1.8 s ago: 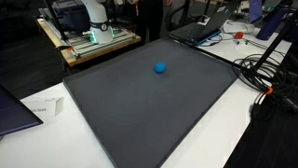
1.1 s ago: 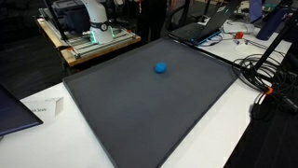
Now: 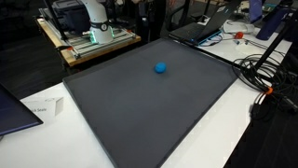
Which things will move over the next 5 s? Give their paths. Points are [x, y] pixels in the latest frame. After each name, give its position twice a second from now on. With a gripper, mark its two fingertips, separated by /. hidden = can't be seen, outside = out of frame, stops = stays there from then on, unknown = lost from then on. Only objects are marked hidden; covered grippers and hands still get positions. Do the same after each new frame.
gripper: [146, 26]/[152, 22] [148, 40]/[152, 34] [148, 48]/[151, 41] [145, 53]/[149, 44] [143, 59]/[146, 49] [141, 64]/[146, 51] [144, 65]/[151, 52] [150, 62]/[159, 49] [152, 62]/[163, 50] [157, 60]/[168, 52] [166, 57]/[176, 52]

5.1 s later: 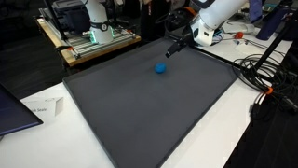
gripper: [167, 56]/[176, 52] [172, 53]/[179, 52] [179, 55]/[185, 54] [179, 55]/[185, 55] [178, 59]/[186, 60] [174, 59]/[182, 63] [173, 59]/[181, 65] [168, 57]/[176, 64] [163, 55]/[171, 60] [157, 55]/[165, 57] [153, 57]/[161, 54]

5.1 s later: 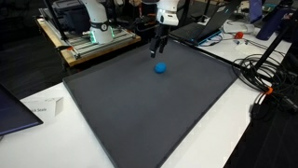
blue dough ball: [160, 68] [160, 68] [160, 68] [160, 68] [160, 68] [159, 67] [156, 65] [155, 56] [160, 33] hidden hidden
gripper: [153, 57]/[161, 53] [155, 56]/[161, 48] [157, 59]/[162, 51] [160, 68]/[165, 59] [161, 74]/[164, 65] [161, 73]/[163, 67] [157, 71]/[157, 70] [155, 62]/[155, 62] [157, 40]/[157, 40] [156, 15]/[156, 15] outside

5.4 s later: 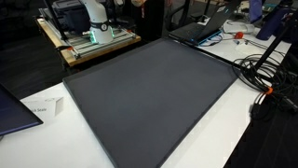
blue dough ball: hidden hidden hidden [151, 88] [133, 105] [134, 112] [132, 119] [131, 122] stops
gripper: outside outside outside outside outside outside [140, 17]/[165, 23] [137, 46]/[160, 53] [129, 74]/[152, 82] [129, 77]/[152, 86] [135, 83]/[157, 92]

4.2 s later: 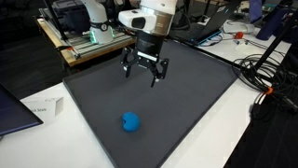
gripper: [128, 77]/[151, 86] [131, 78]/[153, 87] [136, 86]/[156, 96] [139, 93]/[159, 102] [131, 97]/[152, 104] [120, 102]/[142, 105] [112, 108]/[134, 107] [110, 113]/[132, 106] [102, 119]/[125, 106] [104, 127]/[127, 111] [106, 127]/[130, 109]

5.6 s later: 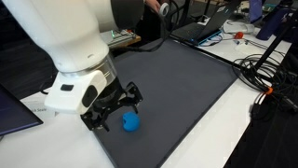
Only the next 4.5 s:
gripper: [108, 128]/[134, 113] [105, 123]/[133, 111] [108, 113]/[135, 107] [105, 107]/[132, 105] [108, 107]/[136, 107] [119, 108]/[147, 108] [122, 113]/[149, 114] [125, 118]/[149, 119] [123, 121]/[146, 122] [122, 122]/[144, 124]

